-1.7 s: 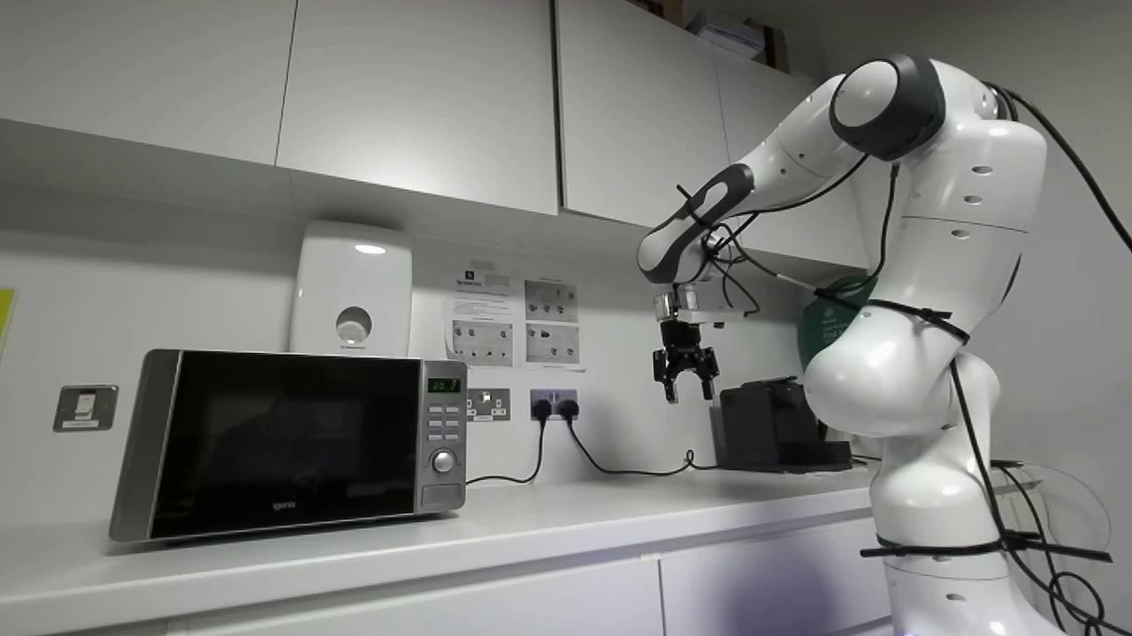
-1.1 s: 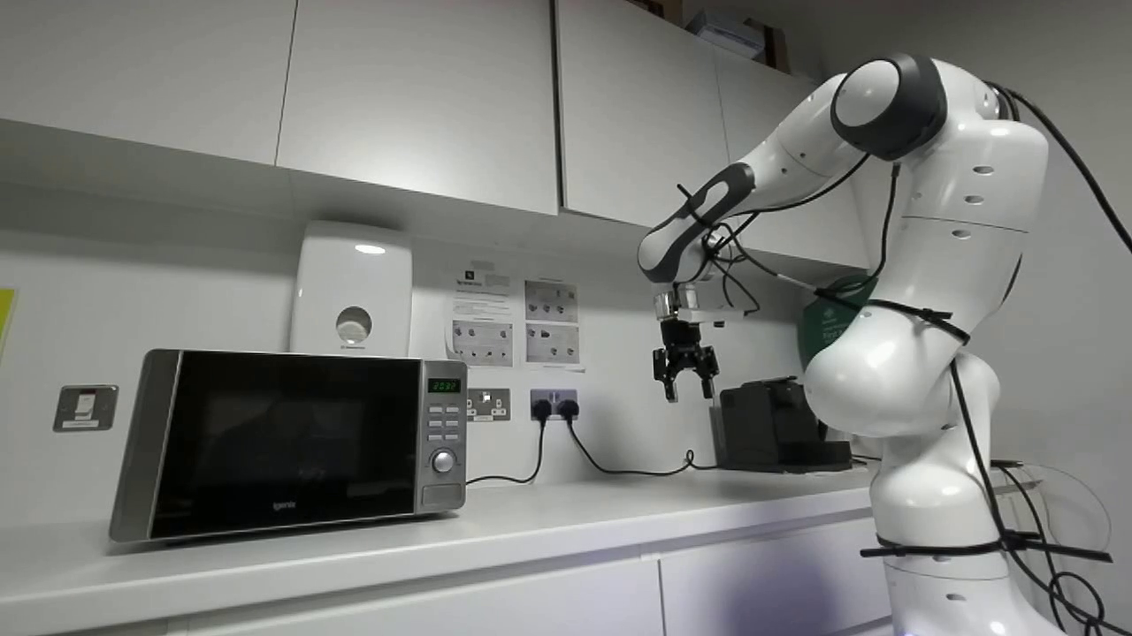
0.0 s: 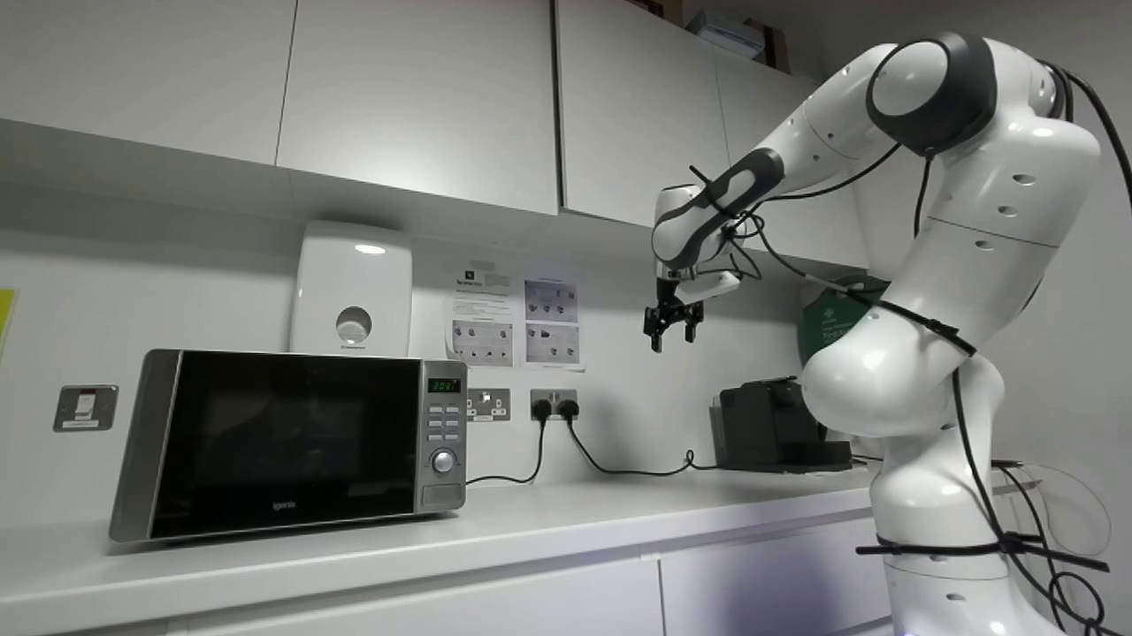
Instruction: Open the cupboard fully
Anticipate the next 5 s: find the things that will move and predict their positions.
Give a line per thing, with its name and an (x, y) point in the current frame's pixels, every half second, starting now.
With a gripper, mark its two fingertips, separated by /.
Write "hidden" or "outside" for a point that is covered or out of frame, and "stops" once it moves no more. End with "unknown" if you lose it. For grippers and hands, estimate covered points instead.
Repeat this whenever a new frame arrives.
gripper: (688, 341)/(658, 351) (662, 347)/(632, 345) (654, 312)/(625, 314) (651, 298)/(622, 302) (659, 293)/(633, 305) (638, 278)/(619, 299) (615, 260)/(601, 285) (616, 258)/(603, 284) (620, 225)/(615, 258) (626, 202)/(624, 239) (628, 183)/(632, 220)

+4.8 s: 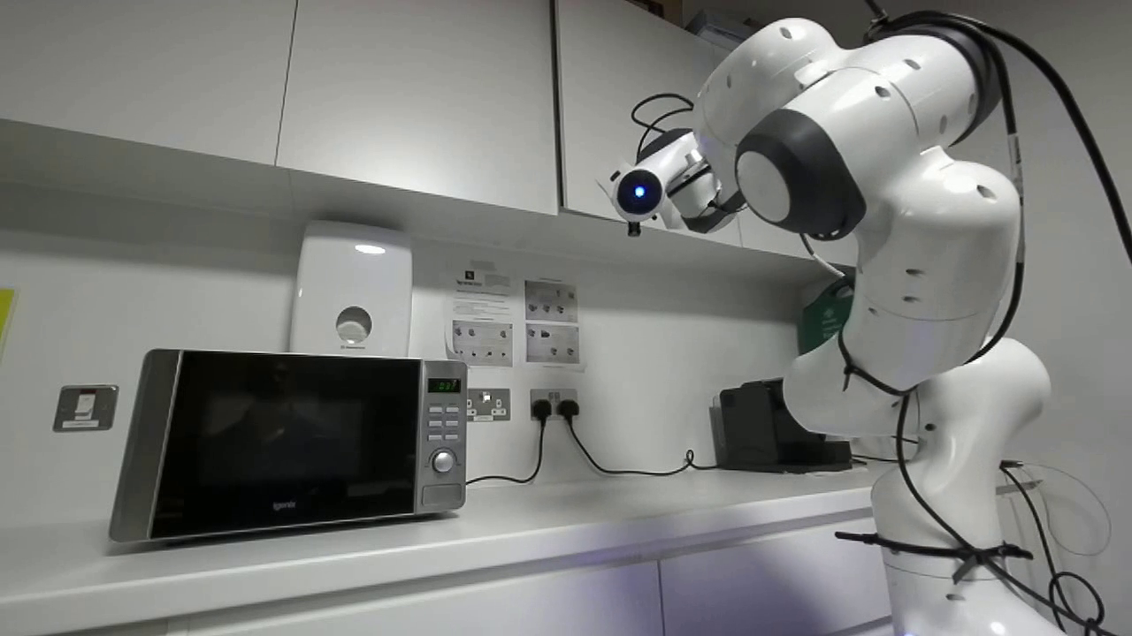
gripper: (633, 186)/(632, 224) (618, 193)/(630, 227) (597, 195)/(614, 225) (588, 194)/(604, 223) (592, 205)/(603, 236) (586, 198)/(596, 231) (585, 191)/(594, 223) (575, 195)/(582, 228) (565, 189)/(564, 224) (574, 184)/(571, 219) (581, 180)/(577, 210)

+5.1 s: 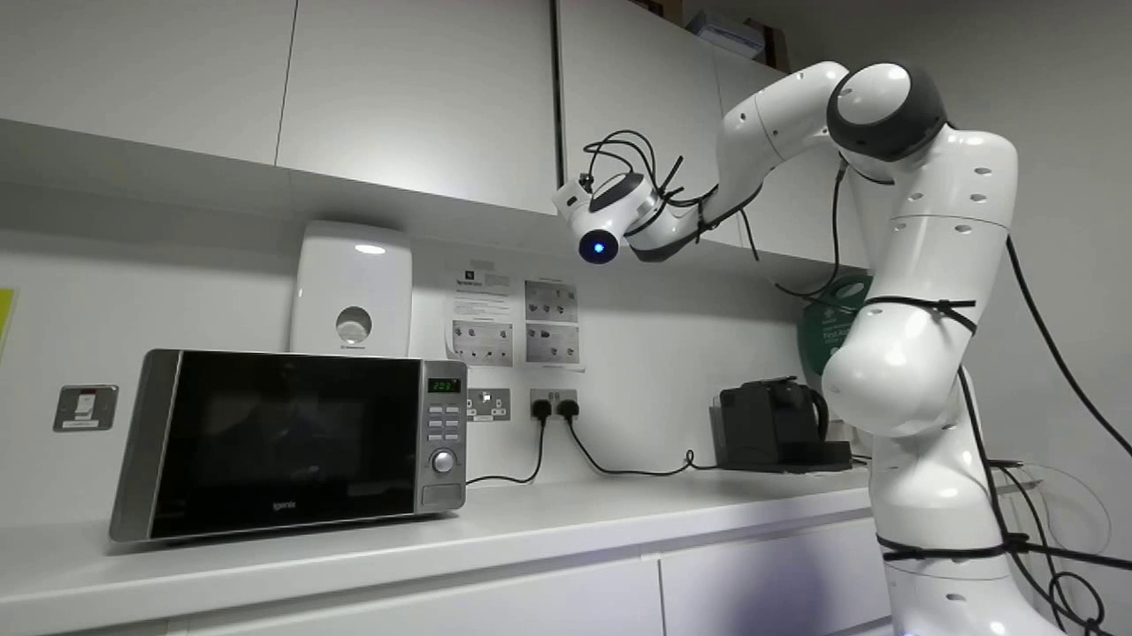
white cupboard door: (644, 117) (645, 117) (646, 117) (647, 115) (649, 115) (653, 112) (655, 111) (659, 110) (665, 106) (673, 101) (679, 97)
gripper: (580, 182)/(577, 210) (579, 195)/(577, 211) (581, 196)/(578, 210) (593, 173)/(584, 206) (602, 170)/(591, 204) (620, 162)/(610, 196) (622, 161)/(614, 193) (623, 160)/(617, 193) (635, 152)/(631, 186) (657, 146)/(647, 182) (676, 141)/(661, 177)

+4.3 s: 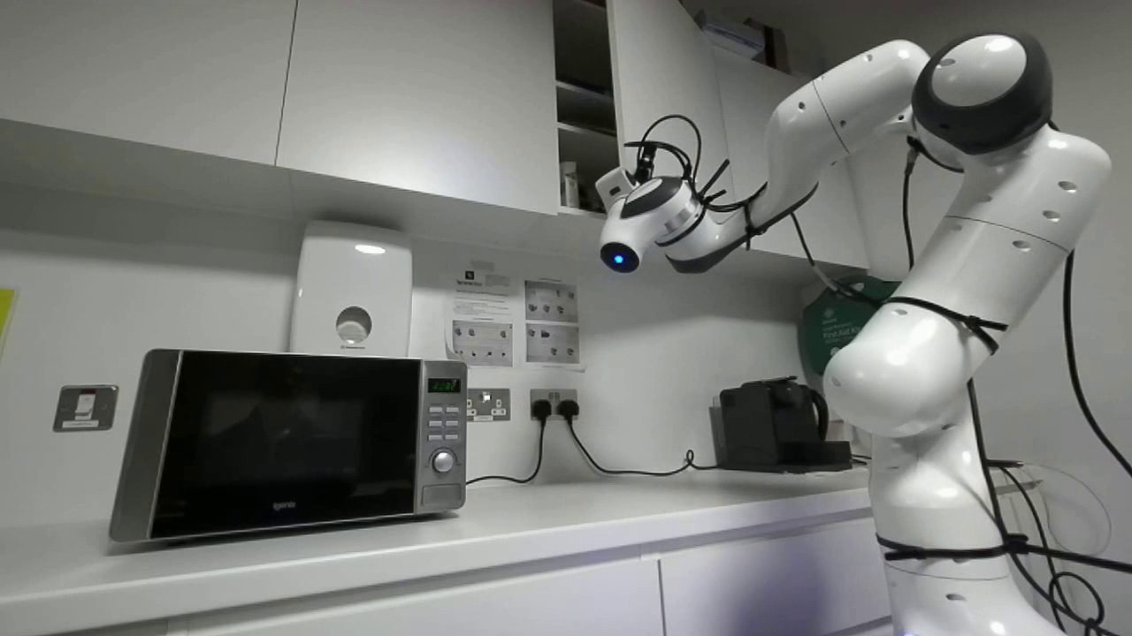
white cupboard door: (670, 102) (677, 99) (684, 95) (694, 91) (705, 86) (716, 82) (728, 77) (729, 76) (724, 78) (718, 80) (715, 82)
gripper: (650, 149)/(641, 184) (671, 142)/(657, 178) (682, 139)/(666, 175) (695, 135)/(677, 172) (711, 133)/(692, 171) (749, 132)/(733, 173) (794, 105)/(782, 149) (796, 104)/(784, 147) (775, 113)/(761, 157) (745, 136)/(731, 180) (719, 126)/(709, 171)

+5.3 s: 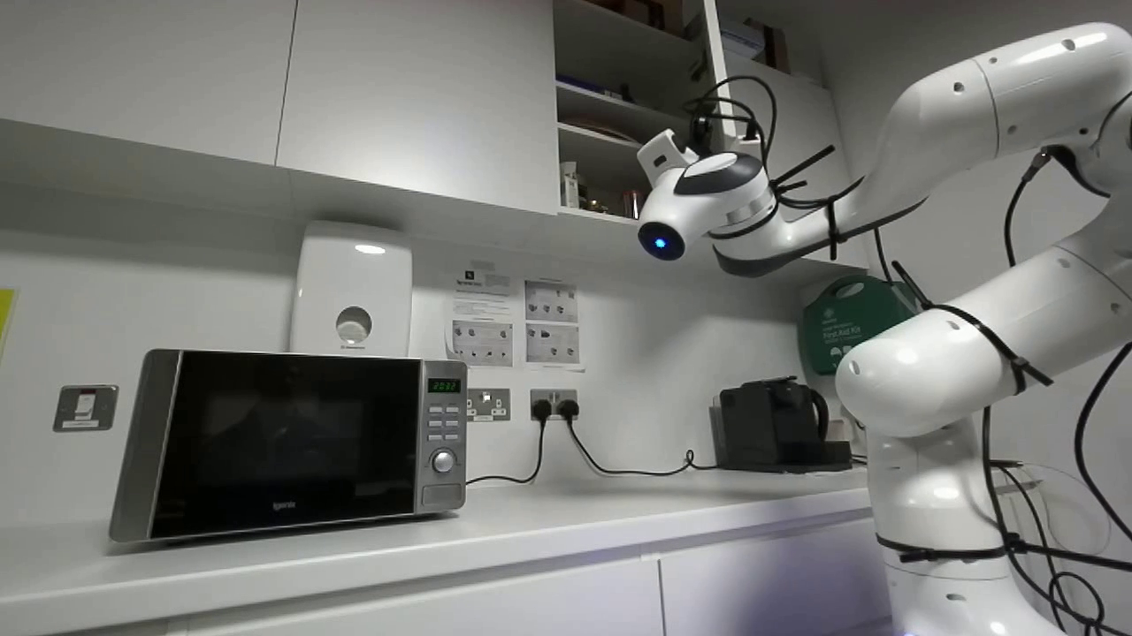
white cupboard door: (718, 81) (725, 79) (735, 76) (755, 71) (783, 69) (804, 70) (819, 74) (827, 78) (833, 81) stops
gripper: (709, 108)/(701, 152) (721, 87)/(714, 130) (750, 63)/(737, 108) (790, 58)/(771, 104) (846, 49)/(824, 96) (869, 46)/(844, 94) (804, 75)/(780, 119) (721, 126)/(694, 160) (693, 168)/(660, 190) (676, 221)/(644, 239) (664, 244)/(636, 261)

